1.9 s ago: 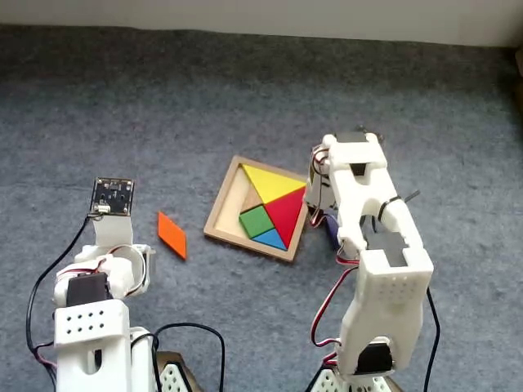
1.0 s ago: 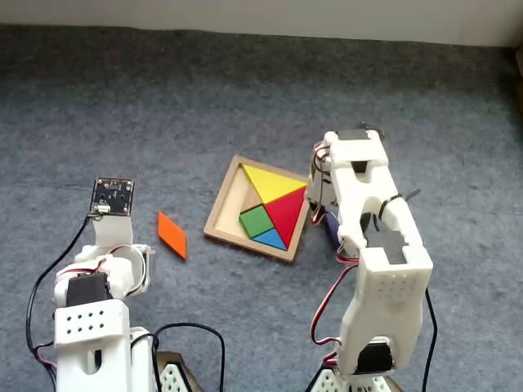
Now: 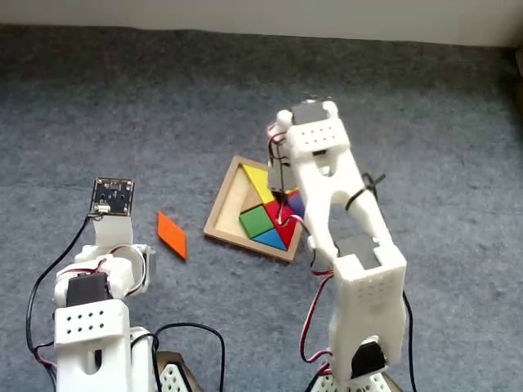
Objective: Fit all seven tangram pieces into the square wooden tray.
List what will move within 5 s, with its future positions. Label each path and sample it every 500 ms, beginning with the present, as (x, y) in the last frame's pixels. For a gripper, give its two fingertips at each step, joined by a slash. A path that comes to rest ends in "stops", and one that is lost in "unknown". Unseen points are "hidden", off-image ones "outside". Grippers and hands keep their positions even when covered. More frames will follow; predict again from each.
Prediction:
purple triangle piece: (302, 203) (255, 215) (236, 217) (235, 222) (236, 222) (238, 224) (233, 222) (229, 220) stops
left gripper: (123, 274)/(132, 274) (123, 274)/(132, 274) (123, 274)/(132, 274) (123, 274)/(132, 274) (123, 274)/(132, 274) (123, 274)/(132, 274) (123, 274)/(132, 274) (123, 274)/(132, 274) (123, 274)/(132, 274) (123, 274)/(132, 274) (117, 261)/(155, 251)
right gripper: (308, 194)/(287, 199) (261, 206)/(241, 214) (242, 210)/(223, 220) (243, 214)/(224, 225) (249, 208)/(234, 215) (248, 212)/(233, 220) (242, 217)/(229, 225) (248, 211)/(234, 219) (262, 201)/(248, 209) (277, 191)/(261, 198) (329, 218)/(315, 222)

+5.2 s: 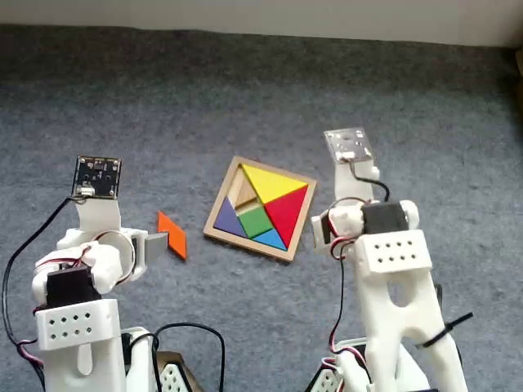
orange parallelogram piece: (172, 235) (172, 235) (172, 235) (171, 236) (181, 221) (198, 197) (219, 182) (232, 179) (237, 181) (239, 184) (240, 186)
left gripper: (114, 255)/(167, 239) (124, 249)/(179, 240) (144, 249)/(196, 237) (152, 240)/(189, 230) (167, 219)/(194, 215) (187, 195)/(212, 196) (208, 180)/(232, 184) (222, 176)/(246, 181) (227, 176)/(251, 180) (229, 174)/(253, 179) (230, 175)/(255, 181)
right gripper: (353, 232)/(340, 234) (369, 269)/(359, 269) (366, 287)/(355, 285) (365, 291)/(355, 289) stops

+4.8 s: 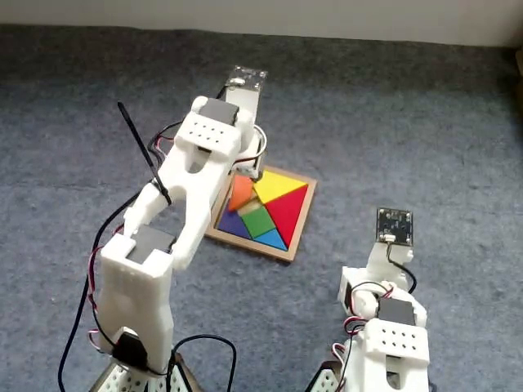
left gripper: (230, 173)/(255, 179) (229, 177)/(256, 184) (229, 181)/(257, 189) (229, 185)/(257, 194) (211, 178)/(239, 185) (204, 174)/(231, 180) (212, 176)/(238, 181) (219, 177)/(245, 183) (221, 176)/(246, 182) (212, 179)/(235, 185) (209, 165)/(224, 164)

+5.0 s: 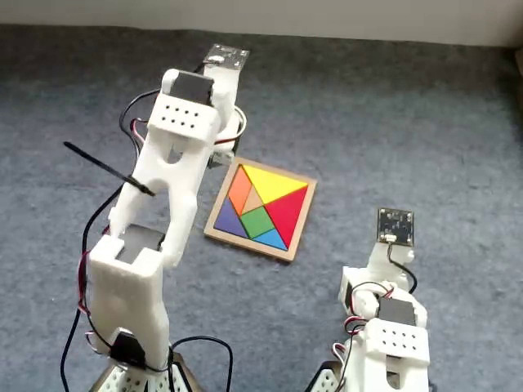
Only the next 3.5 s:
left gripper: (209, 165)/(224, 164) (179, 190)/(192, 190) (149, 215)/(159, 216) (145, 250)/(154, 252) (149, 285)/(159, 287) (149, 294)/(159, 295) (150, 299)/(159, 301) (150, 299)/(159, 301)

